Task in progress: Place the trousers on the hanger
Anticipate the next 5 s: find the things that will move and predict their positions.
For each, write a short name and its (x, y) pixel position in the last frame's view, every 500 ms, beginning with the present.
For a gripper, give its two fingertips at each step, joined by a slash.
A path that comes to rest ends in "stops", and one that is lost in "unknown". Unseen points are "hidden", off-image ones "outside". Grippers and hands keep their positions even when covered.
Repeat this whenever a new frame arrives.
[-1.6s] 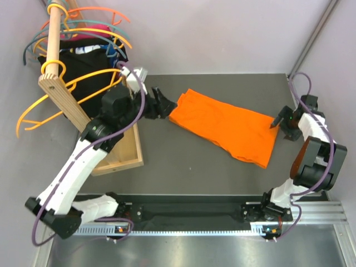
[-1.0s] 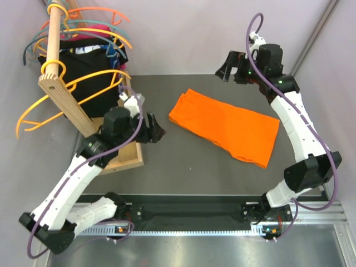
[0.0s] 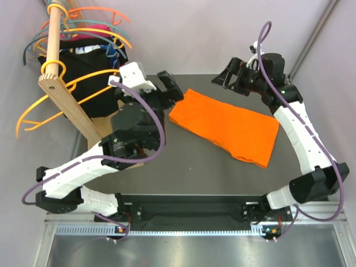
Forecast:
yellow plastic hanger: (71, 96) (71, 96) (71, 96) (71, 96) (69, 96) (56, 81) (79, 76) (113, 91) (152, 113) (190, 121) (205, 121)
robot's left gripper: (145, 83)/(170, 74) (111, 77)/(133, 61) (103, 86)/(122, 71) (91, 83)/(105, 65) (90, 72)/(98, 59) (95, 65)/(95, 65) (117, 62)/(117, 62) (148, 87)/(148, 87) (171, 114)/(171, 114) (210, 130)/(211, 130) (209, 129)/(209, 129)
robot's right gripper: (212, 81)/(227, 87) (213, 92)/(228, 97) (212, 101)/(227, 106) (212, 107)/(227, 112) (212, 108)/(226, 114) (212, 109)/(226, 114) (214, 108)/(228, 114) (217, 108)/(230, 114) (213, 113)/(227, 119) (215, 120)/(228, 126) (221, 112)/(232, 119)

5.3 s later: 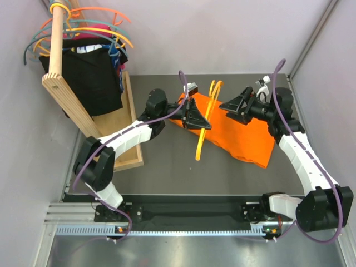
yellow plastic hanger: (208, 119) (210, 119) (212, 123) (222, 123) (226, 127) (227, 130) (226, 126) (221, 125) (217, 121) stops
robot's left gripper: (211, 127)/(211, 127) (211, 127)/(211, 127) (214, 134)/(214, 134) (200, 129)/(205, 126) (202, 111)/(211, 112) (216, 116)/(218, 116) (214, 110)/(214, 109) (210, 110)/(210, 110) (205, 108)/(205, 108) stops
robot's right gripper: (220, 106)/(226, 114) (222, 96)/(224, 103) (215, 94)/(215, 95) (218, 99)/(218, 100) (224, 109)/(224, 110) (224, 110)/(225, 110) (246, 114)/(256, 123) (265, 132)/(274, 138) (268, 144)/(273, 152) (268, 143)/(271, 147) (269, 140)/(269, 140)

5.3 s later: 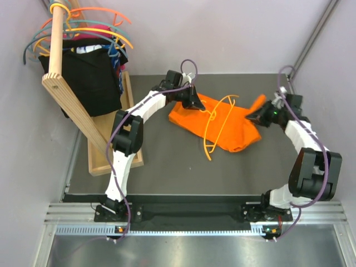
orange trousers: (218, 121) (209, 119) stops
robot's left gripper: (205, 109)/(205, 109) (205, 108)/(205, 108) (206, 107)/(206, 107) (211, 103)/(211, 103) (214, 103)/(214, 103) (213, 107)/(213, 107) (216, 108)/(216, 108) stops
robot's right gripper: (246, 117)/(246, 117) (221, 115)/(221, 115) (216, 116)/(216, 116) (215, 118)/(215, 118) (210, 117)/(213, 120) (216, 121)/(223, 127) (218, 117)/(226, 122) (215, 123)/(218, 125) (215, 123)/(217, 125) (221, 116)/(225, 119) (220, 118)/(223, 120)

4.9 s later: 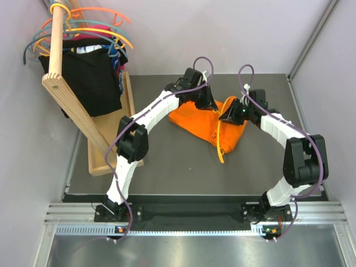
orange trousers: (209, 120) (209, 120) (209, 120) (210, 120) (212, 120) (212, 120) (212, 119) (212, 119) (211, 118) (210, 117) (204, 114)
yellow plastic hanger: (222, 126) (222, 126) (221, 126) (223, 128) (227, 130) (229, 131) (229, 128) (230, 125) (232, 124) (232, 125) (228, 123)
robot's left gripper: (217, 110)/(218, 110) (218, 110)/(218, 110) (216, 109)/(219, 109) (197, 112)/(207, 110) (207, 119)/(217, 116) (220, 128)/(228, 128) (222, 130)/(222, 130) (216, 125)/(216, 125) (212, 127)/(212, 127) (212, 117)/(212, 117) (196, 107)/(196, 107)
robot's right gripper: (220, 118)/(223, 120) (219, 116)/(222, 118) (217, 116)/(217, 117) (221, 119)/(222, 119) (228, 119)/(228, 119) (230, 121)/(230, 121) (230, 117)/(230, 117) (235, 116)/(235, 116) (237, 115)/(237, 116) (239, 118)/(239, 118) (233, 117)/(233, 117)

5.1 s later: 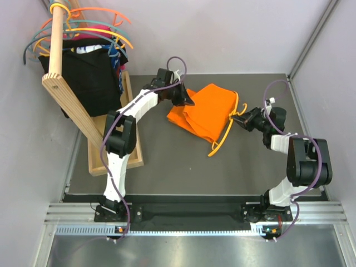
orange trousers: (202, 112) (199, 110) (196, 109) (194, 109) (195, 107) (201, 106) (193, 118) (180, 128) (177, 124) (167, 129) (166, 126)
yellow plastic hanger: (227, 122) (222, 120) (219, 120) (219, 118) (219, 111) (218, 98) (202, 103) (194, 107) (189, 106) (180, 109) (178, 106)
robot's left gripper: (193, 104)/(193, 104) (182, 102)/(182, 102) (173, 100)/(173, 100) (164, 106)/(174, 102) (176, 93)/(189, 91) (170, 85)/(183, 82) (177, 66)/(190, 67) (173, 71)/(183, 74) (177, 83)/(184, 74) (178, 82)/(183, 74) (176, 78)/(180, 72)
robot's right gripper: (232, 117)/(232, 117) (227, 115)/(227, 115) (224, 115)/(224, 115) (222, 109)/(222, 109) (220, 100)/(220, 101) (218, 86)/(218, 86) (199, 91)/(199, 92) (188, 99)/(188, 99) (182, 96)/(182, 96) (174, 101)/(174, 101) (172, 98)/(173, 98)

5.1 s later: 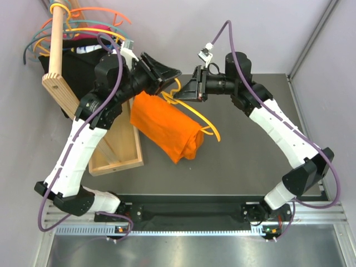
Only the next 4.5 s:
orange trousers: (166, 126) (154, 120) (150, 110) (152, 110) (163, 112) (182, 117) (146, 106) (128, 110) (138, 125) (136, 130)
yellow plastic hanger: (177, 106) (166, 99) (160, 87) (161, 88) (168, 91) (178, 95) (146, 76) (127, 77) (137, 96) (135, 98)
robot's left gripper: (175, 78)/(179, 71) (166, 72)/(170, 66) (160, 55)/(163, 48) (162, 56)/(164, 48) (156, 64)/(165, 47) (143, 70)/(151, 61) (69, 28)/(71, 25) (11, 26)/(10, 20) (23, 25)/(25, 16) (43, 19)/(50, 9)
robot's right gripper: (173, 97)/(174, 98) (184, 90)/(192, 88) (191, 100)/(201, 87) (187, 99)/(189, 96) (184, 100)/(184, 100) (189, 104)/(189, 104) (161, 86)/(161, 85) (143, 89)/(143, 89) (160, 109)/(160, 108) (161, 112)/(161, 112)

